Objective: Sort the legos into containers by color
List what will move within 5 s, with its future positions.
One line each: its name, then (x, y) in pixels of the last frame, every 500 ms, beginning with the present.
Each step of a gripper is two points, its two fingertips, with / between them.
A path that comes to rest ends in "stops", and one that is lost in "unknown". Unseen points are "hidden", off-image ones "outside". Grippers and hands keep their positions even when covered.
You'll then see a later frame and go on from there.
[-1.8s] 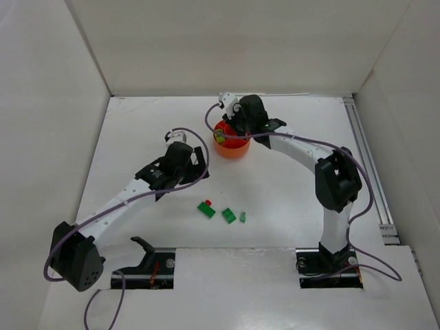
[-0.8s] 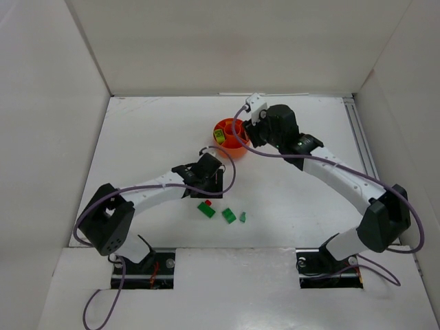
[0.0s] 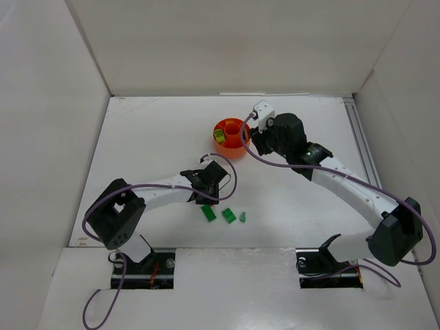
robot's left gripper: (208, 201)/(214, 202) (209, 202)/(214, 203) (220, 157)/(224, 157) (232, 125)/(236, 125) (226, 124)/(240, 124) (203, 144)/(228, 141) (175, 191)/(198, 181) (173, 193)/(195, 181) (179, 196)/(201, 185) (185, 202)/(208, 192) (188, 203)/(210, 194)
robot's right gripper: (252, 140)/(262, 132) (253, 140)/(262, 133) (277, 135)/(289, 130) (288, 139)/(299, 136) (286, 144)/(298, 140) (243, 181)/(252, 170) (229, 222)/(236, 209) (228, 217)/(232, 211) (227, 172)/(232, 166) (236, 136)/(243, 132) (230, 134)/(237, 131)

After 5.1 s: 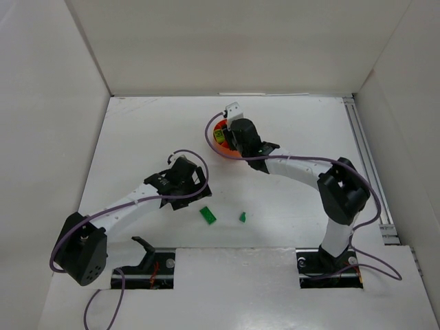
long green lego brick: (208, 215) (208, 215) (208, 215) (208, 215) (208, 215) (210, 215) hidden hidden hidden (217, 179) (217, 183)
robot's left gripper: (188, 203)/(210, 194) (188, 203)/(210, 194) (191, 212)/(213, 203) (200, 216)/(214, 208) (201, 218)/(212, 210) (206, 211)/(212, 207) (215, 152)/(221, 148) (217, 142)/(223, 138) (221, 132)/(228, 127) (217, 139)/(225, 134) (165, 170)/(184, 151)
robot's right gripper: (230, 135)/(236, 132) (228, 139)/(239, 134) (237, 136)/(251, 131) (261, 142)/(277, 139) (268, 145)/(285, 142) (269, 146)/(285, 143) (278, 147)/(295, 145) (290, 146)/(307, 145) (295, 146)/(312, 146) (292, 147)/(309, 146) (235, 171)/(249, 164)

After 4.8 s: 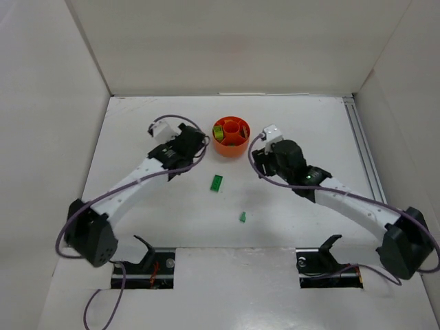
long green lego brick: (217, 183) (217, 183) (217, 183) (216, 182) hidden (224, 128) hidden hidden hidden hidden hidden
robot's left gripper: (175, 161)/(194, 144) (164, 179)/(183, 161) (162, 180)/(183, 164) (165, 182)/(186, 168) (165, 184)/(186, 170) (166, 184)/(187, 170) (165, 179)/(186, 163) (163, 176)/(183, 160) stops
robot's right gripper: (255, 163)/(269, 156) (214, 174)/(228, 172) (212, 178)/(227, 179) (214, 177)/(223, 178) (220, 172)/(228, 172) (218, 132)/(225, 128) (215, 129)/(219, 122) (220, 132)/(222, 125) (224, 133)/(228, 123) (226, 134)/(230, 123) (229, 134)/(233, 124)

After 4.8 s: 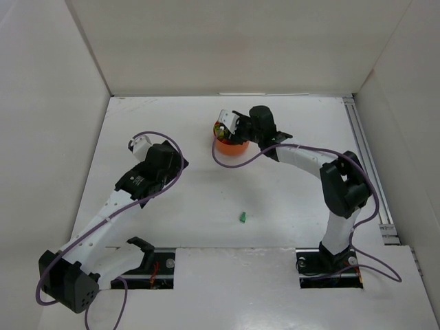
robot's left gripper: (163, 176)/(183, 160) (163, 175)/(183, 159) (163, 174)/(183, 158) (163, 174)/(183, 158) (170, 169)/(192, 156) (175, 172)/(197, 161) (175, 180)/(196, 170) (174, 181)/(195, 171) (174, 181)/(196, 170) (175, 170)/(197, 159) (170, 168)/(192, 158)
robot's right gripper: (228, 133)/(232, 121) (230, 135)/(231, 131) (227, 135)/(227, 134) (228, 134)/(228, 134) (234, 145)/(249, 127) (236, 224)/(249, 209) (239, 226)/(250, 218) (240, 218)/(243, 216) (242, 174)/(245, 172) (234, 126)/(237, 124) (232, 131)/(240, 125)

